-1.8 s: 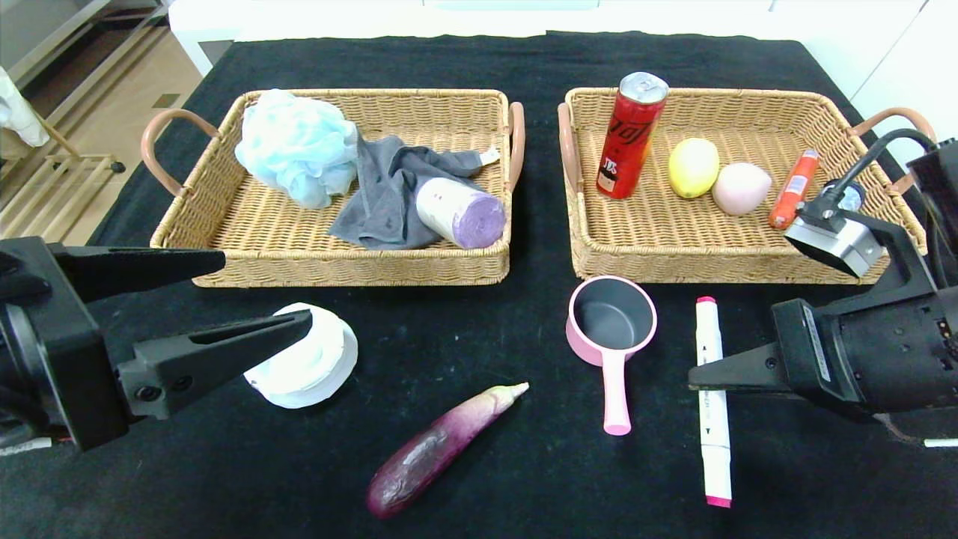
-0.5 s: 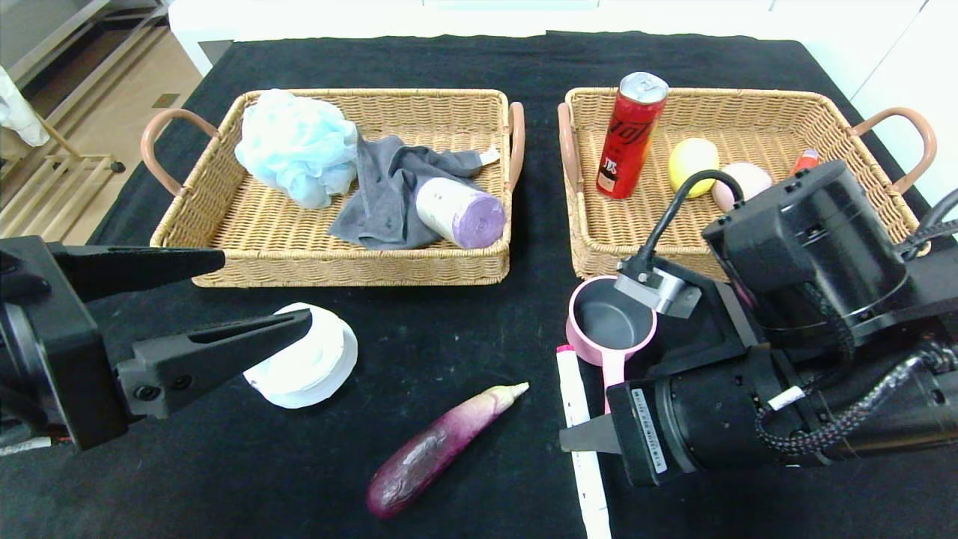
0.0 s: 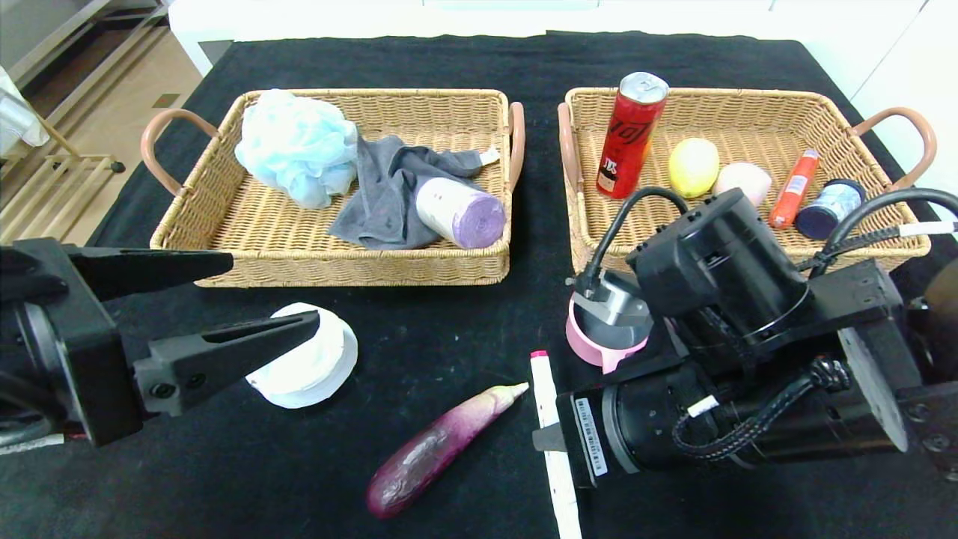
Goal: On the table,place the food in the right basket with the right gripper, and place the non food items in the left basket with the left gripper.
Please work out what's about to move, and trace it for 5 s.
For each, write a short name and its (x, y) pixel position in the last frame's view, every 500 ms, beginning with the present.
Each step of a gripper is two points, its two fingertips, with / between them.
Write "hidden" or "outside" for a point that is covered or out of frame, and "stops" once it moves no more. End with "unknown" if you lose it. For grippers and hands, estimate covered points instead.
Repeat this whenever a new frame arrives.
right gripper: (531, 440)/(540, 430) (531, 442)/(540, 431) (533, 440)/(542, 430) (519, 443)/(546, 418) (504, 445)/(549, 406) (532, 424)/(586, 380) (588, 388)/(644, 345) (667, 361)/(709, 317) (759, 350)/(776, 301) (817, 350)/(823, 297) (860, 350)/(858, 294)

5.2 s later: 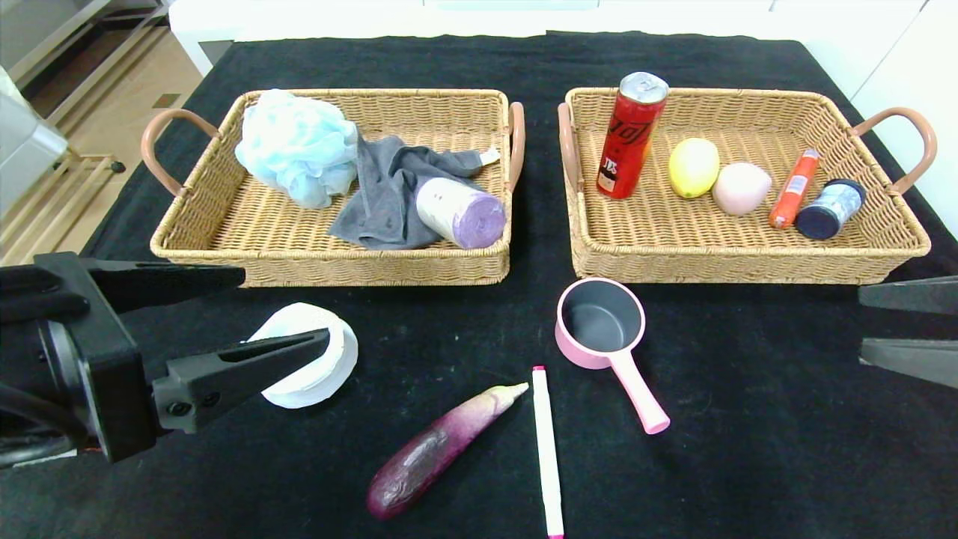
left gripper: (329, 335)/(245, 275) (337, 319)/(251, 262) (345, 366)/(267, 299) (397, 391)/(325, 311) (442, 429)/(374, 340) (455, 459)/(387, 369) (463, 487)/(394, 398) (465, 499)/(399, 417) (461, 494)/(402, 424) (450, 487)/(408, 437) (440, 481)/(410, 446)

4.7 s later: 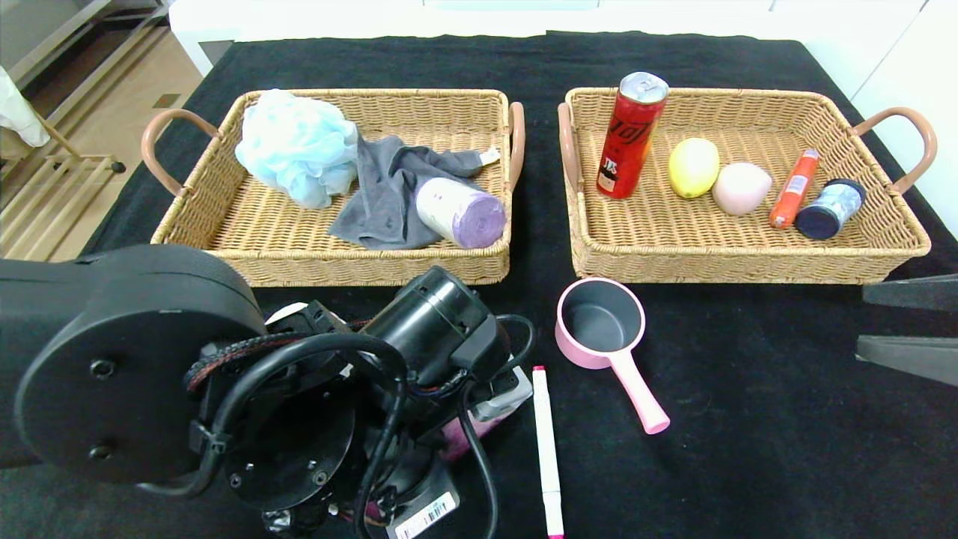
purple eggplant: (443, 452) (442, 451) (438, 429) (447, 330) (487, 227) (545, 141) (602, 96) (637, 115) (638, 110) (633, 130) (639, 178)
left gripper: (442, 482)/(412, 446) (439, 481)/(409, 446) (431, 461)/(401, 426) (444, 374)/(412, 340) (493, 279)/(458, 248) (560, 191)/(523, 164) (624, 147)/(585, 124) (660, 148)/(617, 129) (661, 147)/(617, 131) (658, 159)/(607, 139) (670, 168)/(592, 125)
right gripper: (856, 347)/(862, 292) (856, 347)/(862, 292) (856, 347)/(862, 292) (856, 346)/(862, 292) (856, 346)/(862, 292) (854, 346)/(860, 293) (853, 342)/(859, 290) (851, 337)/(859, 287) (850, 335)/(857, 286) stops

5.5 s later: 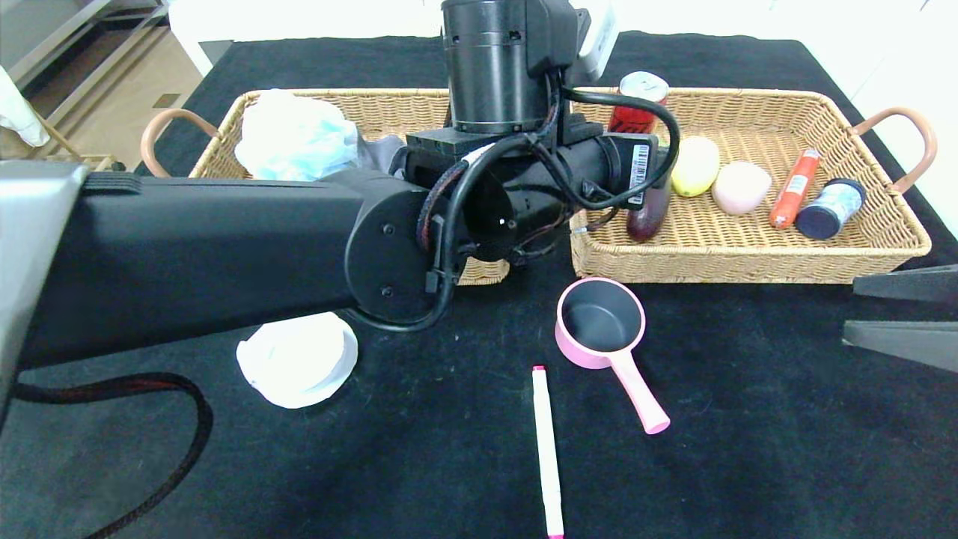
white marker with pink ends: (546, 452) (546, 452) (546, 452) (546, 452) (546, 452) (546, 452) (546, 452) (546, 452) (546, 452) (543, 451) (527, 444)
left gripper: (669, 168)/(587, 120) (654, 185)/(572, 134) (619, 227)/(542, 167) (578, 292)/(504, 227) (571, 349)/(491, 288) (587, 400)/(497, 349) (588, 432)/(495, 386) (588, 445)/(494, 402) (586, 456)/(492, 413) (576, 460)/(495, 424) (544, 449)/(507, 433)

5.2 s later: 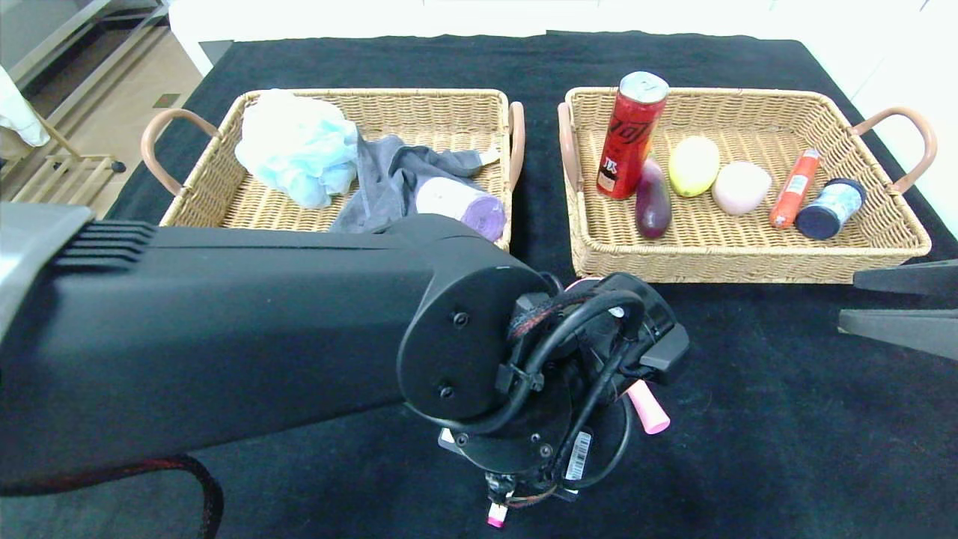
white marker with pink ends: (521, 442) (521, 442) (518, 431) (499, 385) (446, 292) (391, 198) (363, 132) (350, 109) (354, 139) (379, 201) (379, 201)
left gripper: (531, 445)/(512, 437) (531, 445)/(512, 437) (528, 435)/(508, 427) (509, 393)/(488, 383) (456, 301)/(435, 287) (403, 208)/(382, 191) (378, 148)/(358, 130) (365, 126)/(345, 109) (366, 136)/(338, 112) (382, 135)/(325, 88) (386, 131)/(321, 80)

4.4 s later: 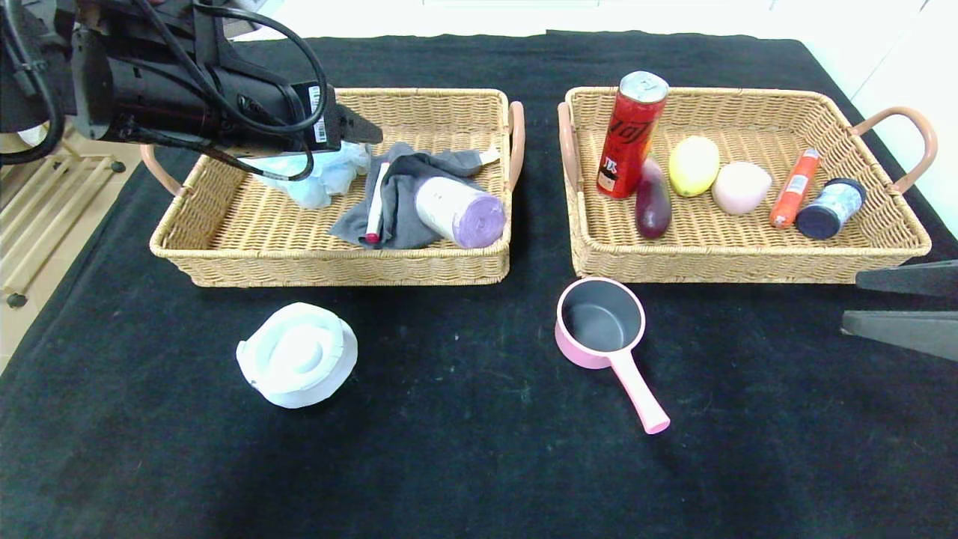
left gripper: (382, 136)/(326, 90) (385, 131)/(321, 80) (391, 133)/(325, 81) (418, 163)/(352, 106) (460, 212)/(394, 149) (518, 273)/(450, 207) (563, 312)/(489, 252) (583, 319)/(507, 265) (595, 321)/(518, 273) (596, 322)/(520, 279) (594, 323)/(522, 283)

